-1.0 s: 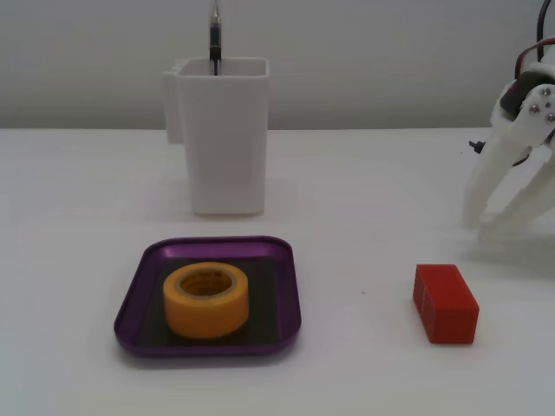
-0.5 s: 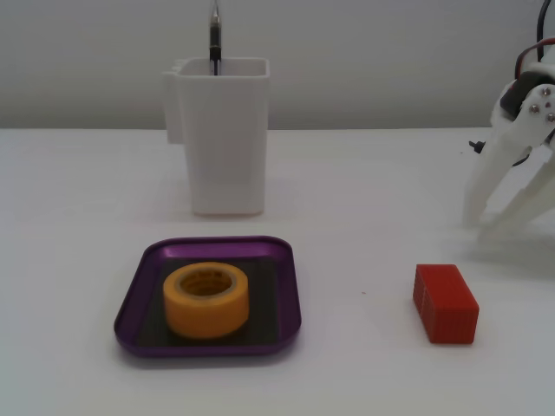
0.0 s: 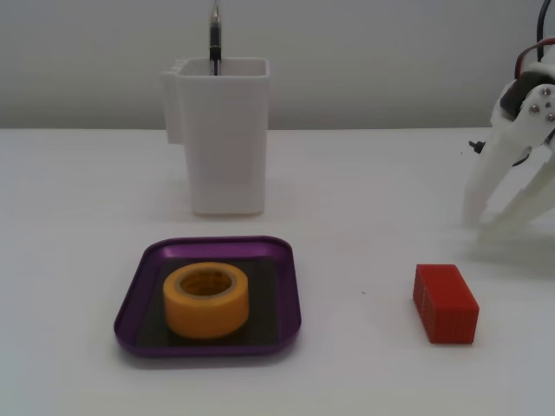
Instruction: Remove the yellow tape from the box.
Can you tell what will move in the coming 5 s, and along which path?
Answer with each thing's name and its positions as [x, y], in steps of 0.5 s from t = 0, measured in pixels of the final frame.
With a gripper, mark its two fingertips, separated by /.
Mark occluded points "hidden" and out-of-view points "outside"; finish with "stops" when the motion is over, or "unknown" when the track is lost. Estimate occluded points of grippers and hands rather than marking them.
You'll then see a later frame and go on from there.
yellow tape roll: [206, 300] [206, 300] [206, 300] [206, 300] [206, 300] [206, 283] [220, 179] [300, 50] [363, 181] [408, 233] [404, 242]
white robot gripper: [469, 225]/[482, 241] [436, 208]/[463, 218] [404, 190]/[443, 195] [334, 211]/[383, 210] [208, 290]/[263, 283] [210, 281]/[256, 282] [230, 181]/[265, 191] [308, 57]/[339, 76] [371, 187]/[398, 200] [415, 237]/[441, 248] [409, 241]/[449, 248]

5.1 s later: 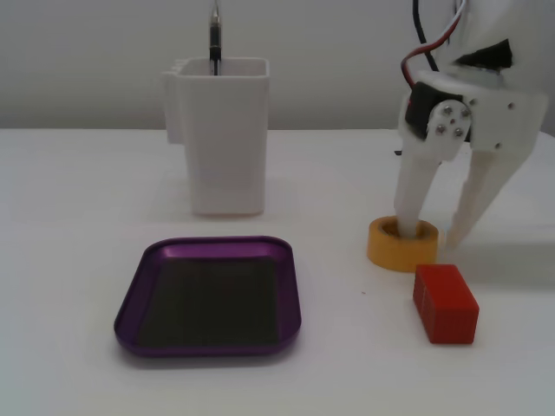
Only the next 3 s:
white robot gripper: [407, 242]/[450, 248] [420, 182]/[461, 196] [450, 155]/[483, 183] [455, 224]/[495, 248] [483, 235]/[495, 249] stops

